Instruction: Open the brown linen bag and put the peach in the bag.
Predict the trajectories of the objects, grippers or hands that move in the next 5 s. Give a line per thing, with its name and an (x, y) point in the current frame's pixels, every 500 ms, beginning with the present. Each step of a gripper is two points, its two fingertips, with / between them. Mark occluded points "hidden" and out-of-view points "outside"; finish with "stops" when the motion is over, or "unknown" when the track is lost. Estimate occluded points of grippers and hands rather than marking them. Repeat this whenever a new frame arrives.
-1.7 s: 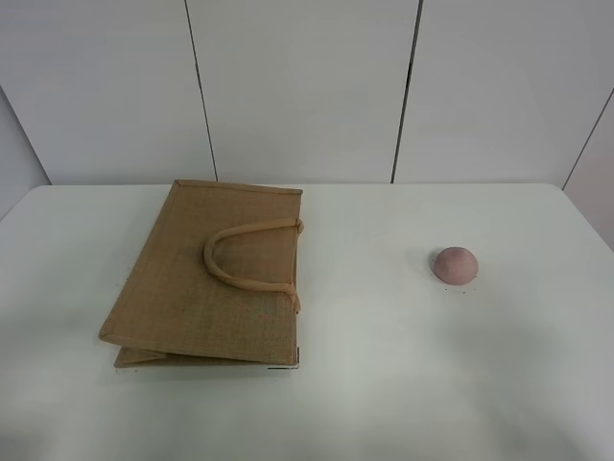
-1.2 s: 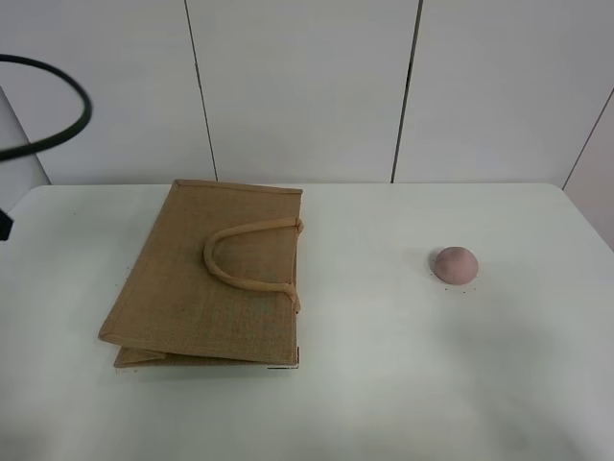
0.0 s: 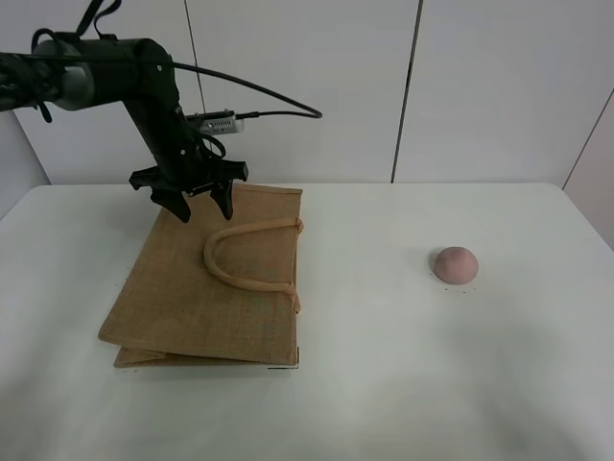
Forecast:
brown linen bag: (215, 277) (215, 278) (215, 279) (215, 279) (215, 279) (215, 279) (214, 275) (213, 261) (211, 251) (216, 245) (217, 245)
left gripper: (186, 222)/(228, 219) (189, 239)/(230, 237) (192, 255)/(231, 255) (194, 269)/(232, 269) (203, 268)/(224, 268) (207, 267)/(216, 267) (197, 204)/(207, 206) (171, 116)/(183, 118) (158, 79)/(170, 81) (150, 65)/(165, 67) (150, 63)/(164, 65)

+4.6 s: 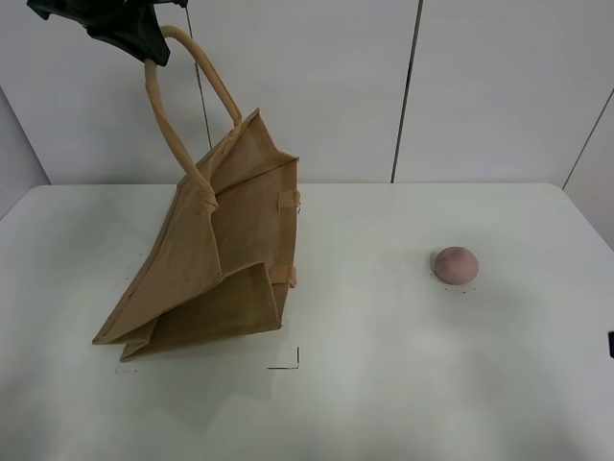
pink peach: (456, 265) (456, 265) (455, 264) (454, 261) (453, 258) (409, 243) (335, 220) (262, 197) (238, 205) (226, 220) (225, 234)
right gripper: outside outside (474, 254)/(533, 250) (464, 259)/(506, 252) (455, 264)/(479, 255) (403, 252)/(422, 243) (322, 228)/(344, 221) (242, 204)/(266, 200) (219, 217)/(241, 212) (214, 238)/(233, 230) (262, 232)/(297, 220)

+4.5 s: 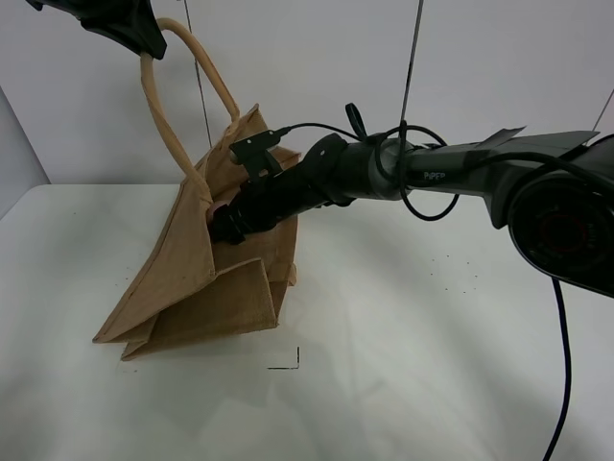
brown linen bag: (217, 244) (218, 245) (219, 246) (220, 247) (220, 247) (220, 247) (220, 247) (220, 247) (220, 247) (220, 248) (224, 269)
pink peach: (226, 220) (225, 234) (224, 247) (224, 253) (224, 253) (224, 253) (224, 253) (224, 253) (224, 253) (224, 253) hidden
left gripper: (145, 56)/(159, 59) (145, 56)/(160, 59) (146, 56)/(160, 59) (147, 56)/(162, 59) (148, 57)/(163, 60) (148, 57)/(163, 60) (148, 57)/(163, 60) (148, 57)/(163, 60) (148, 57)/(163, 60) (151, 63)/(165, 65) (186, 155)/(198, 157)
right gripper: (212, 238)/(230, 230) (260, 232)/(294, 220) (309, 226)/(358, 210) (396, 211)/(454, 203) (461, 199)/(523, 199) (507, 258)/(560, 259) (564, 359)/(598, 359) outside outside outside outside

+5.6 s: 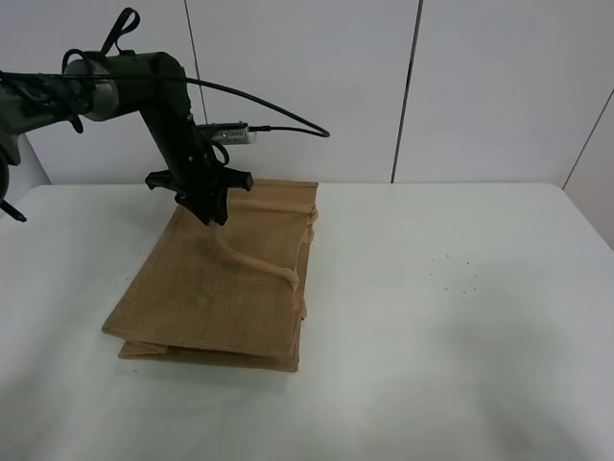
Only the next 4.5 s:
left gripper: (207, 225)/(223, 225) (188, 225)/(225, 226) (109, 224)/(150, 218) (66, 225)/(108, 220) (22, 225)/(67, 223) (0, 278)/(18, 276) outside outside outside outside

